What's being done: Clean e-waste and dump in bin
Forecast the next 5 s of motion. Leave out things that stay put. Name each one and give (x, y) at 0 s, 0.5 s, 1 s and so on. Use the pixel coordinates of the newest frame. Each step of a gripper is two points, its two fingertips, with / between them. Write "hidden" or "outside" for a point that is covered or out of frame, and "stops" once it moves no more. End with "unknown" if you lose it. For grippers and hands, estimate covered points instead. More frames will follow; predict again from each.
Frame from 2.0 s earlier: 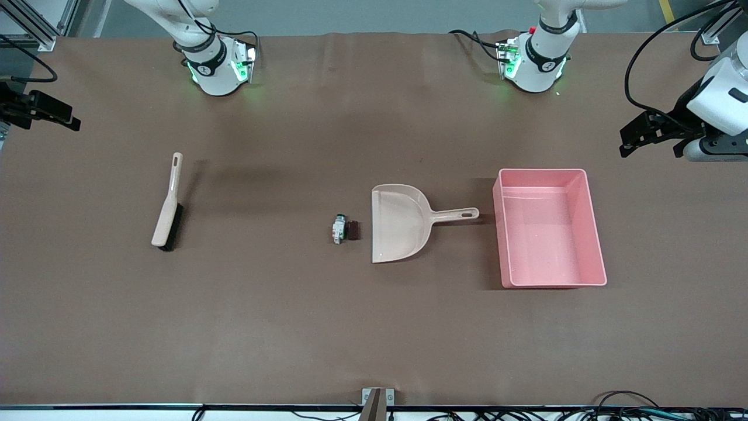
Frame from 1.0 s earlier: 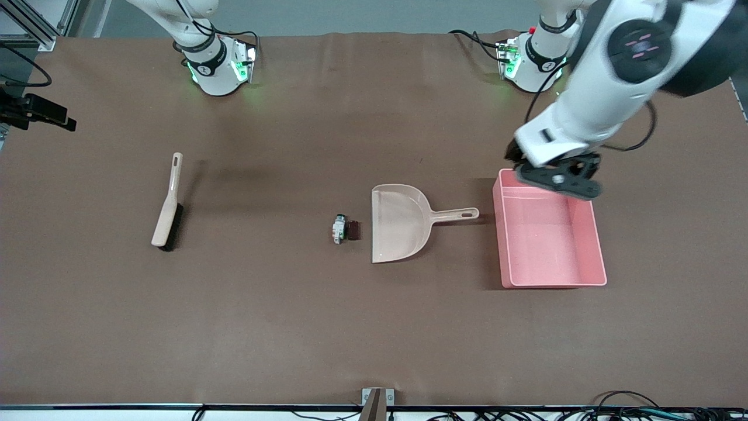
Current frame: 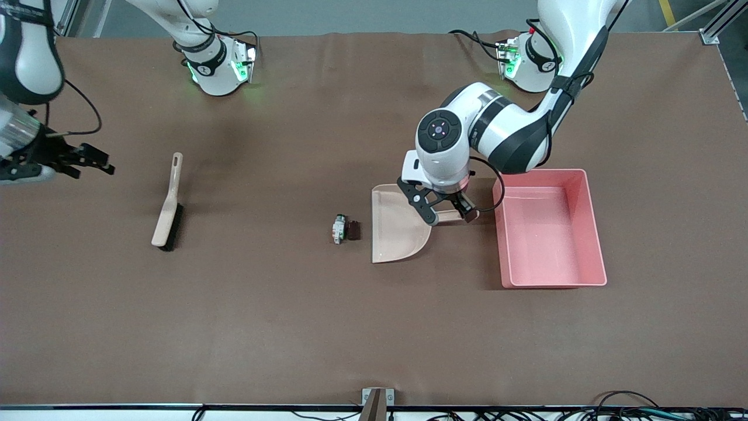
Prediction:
robot's left gripper: (442, 189)/(464, 215) (444, 193)/(460, 221) (439, 198)/(450, 226) (438, 204)/(445, 232) (440, 205)/(445, 232) (439, 209)/(442, 233) (439, 214)/(441, 229) stops
robot's right gripper: (77, 174)/(109, 171) (120, 188)/(150, 184) (140, 186)/(167, 185) (149, 186)/(177, 186) (157, 186)/(184, 185) (164, 187)/(188, 186) (172, 187)/(184, 187) (173, 187)/(184, 187) stops

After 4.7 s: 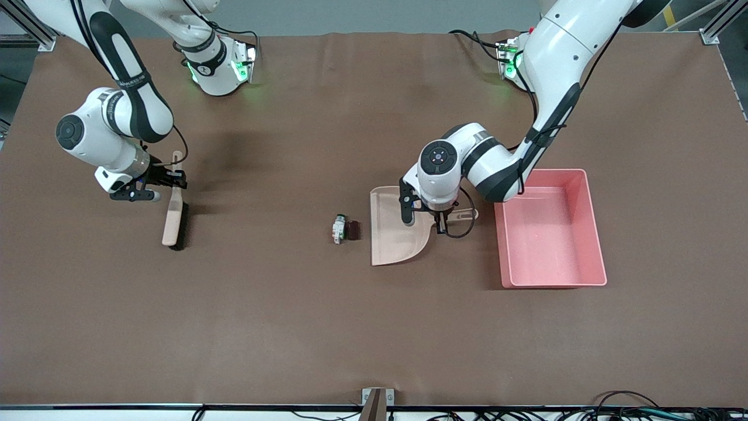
beige hand brush: (176, 207) (175, 211) (187, 211) (233, 209) (275, 210) (301, 217) (319, 217) (339, 215) (356, 214) (368, 212) (362, 216)
grey and orange electronic part: (339, 229) (339, 229) (339, 229) (339, 229) (339, 229) (339, 229) (339, 229) (350, 228) (368, 226) (381, 226) (385, 226)
dark brown capacitor: (353, 230) (353, 230) (353, 230) (353, 230) (353, 230) (353, 230) (353, 230) (362, 230) (383, 232) (408, 233) (417, 234)
robot's right gripper: (176, 186)/(184, 186) (176, 190)/(183, 189) (187, 188)/(196, 187) (239, 182)/(247, 183) (278, 188)/(286, 189) (306, 195)/(314, 196) (321, 196)/(328, 196) (338, 195)/(346, 196) (354, 192)/(362, 192) (366, 191)/(374, 191) (371, 188)/(379, 188)

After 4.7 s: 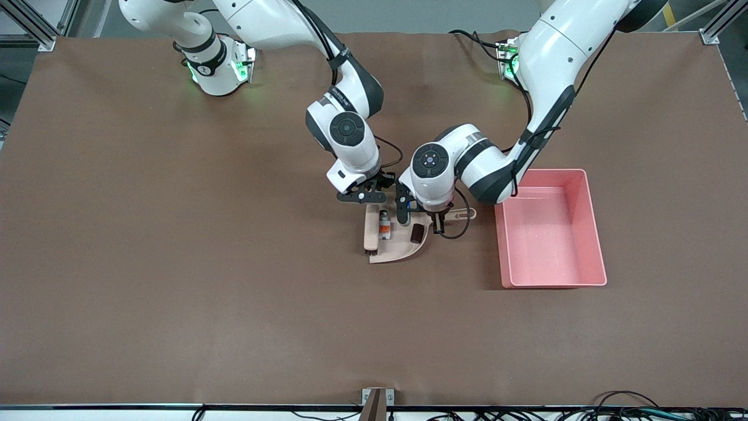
beige hand brush: (373, 210) (354, 221) (335, 231) (272, 237) (226, 234) (202, 222) (177, 213) stops
beige dustpan: (404, 222) (404, 223) (404, 223) (398, 227) (395, 233) (416, 243) (466, 245) (516, 239) (556, 234) (592, 229) (599, 227)
grey and orange electronic part: (385, 226) (385, 226) (385, 227) (378, 231) (375, 236) (396, 247) (449, 250) (499, 243) (535, 237) (566, 233) (563, 232)
dark brown capacitor: (417, 234) (417, 234) (416, 235) (410, 240) (407, 246) (432, 254) (486, 251) (535, 245) (559, 240) (581, 236) (580, 233)
robot's left gripper: (437, 215)/(438, 225) (437, 215)/(438, 225) (437, 216)/(438, 226) (430, 222)/(430, 233) (426, 227)/(427, 237) (448, 233)/(451, 245) (508, 225)/(513, 238) (561, 219)/(566, 231) (605, 220)/(610, 233) (636, 219)/(639, 231) (650, 219)/(652, 231)
robot's right gripper: (371, 189)/(379, 189) (366, 192)/(374, 192) (338, 209)/(347, 210) (278, 213)/(287, 215) (222, 214)/(230, 215) (211, 198)/(219, 199) (181, 191)/(188, 192) (181, 191)/(190, 192) (173, 192)/(195, 193) (142, 197)/(169, 199) (43, 160)/(79, 156)

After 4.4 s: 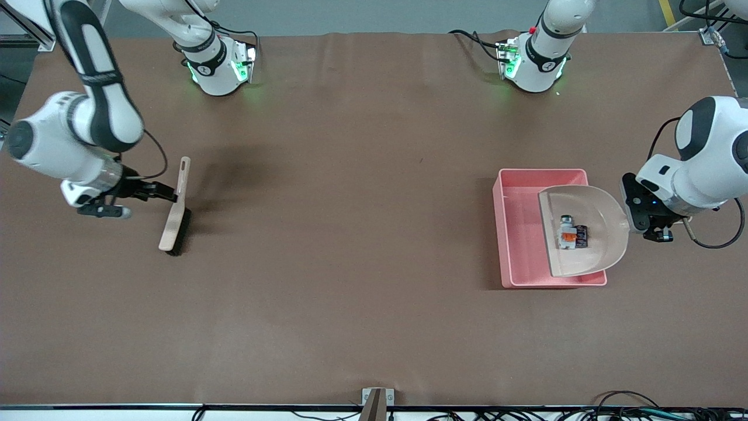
beige dustpan: (591, 229) (598, 227) (605, 224) (611, 222) (606, 224) (565, 225) (484, 224) (426, 226) (417, 232) stops
grey and orange electronic part: (567, 233) (564, 232) (561, 232) (555, 231) (512, 230) (508, 232) hidden (508, 232) stops
dark brown capacitor: (581, 236) (580, 233) (579, 231) (575, 229) (522, 236) (515, 235) hidden (515, 235) stops
robot's left gripper: (633, 219)/(637, 232) (649, 218)/(651, 231) (656, 216)/(658, 229) (658, 214)/(660, 226) (664, 216)/(666, 229) (622, 211)/(627, 225) (518, 210)/(521, 223) (458, 221)/(458, 232) (452, 230)/(452, 242) stops
robot's right gripper: (148, 198)/(175, 199) (56, 167)/(89, 164) outside/(22, 117) (14, 134)/(67, 131) outside/(44, 139) outside/(46, 143) outside/(53, 150) (0, 148)/(54, 149) (1, 148)/(54, 149) (4, 150)/(57, 151) (7, 151)/(59, 152)

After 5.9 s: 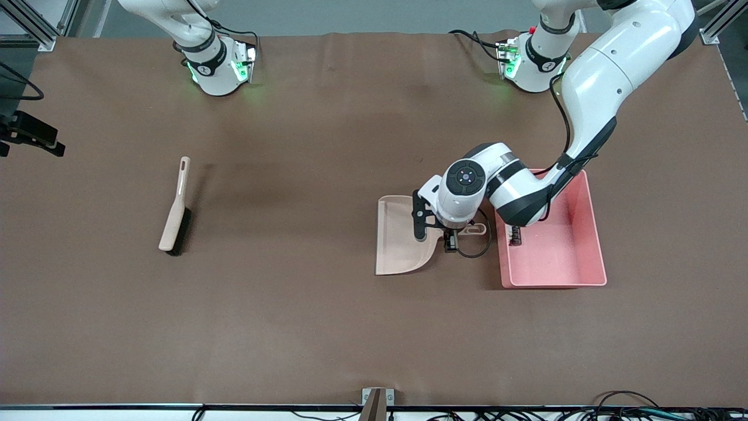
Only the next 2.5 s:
robot's left gripper: (445, 224)/(447, 246) (462, 219)/(477, 250) (488, 223)/(523, 245) (540, 224)/(587, 237) (603, 178)/(652, 182) (617, 142)/(665, 141)

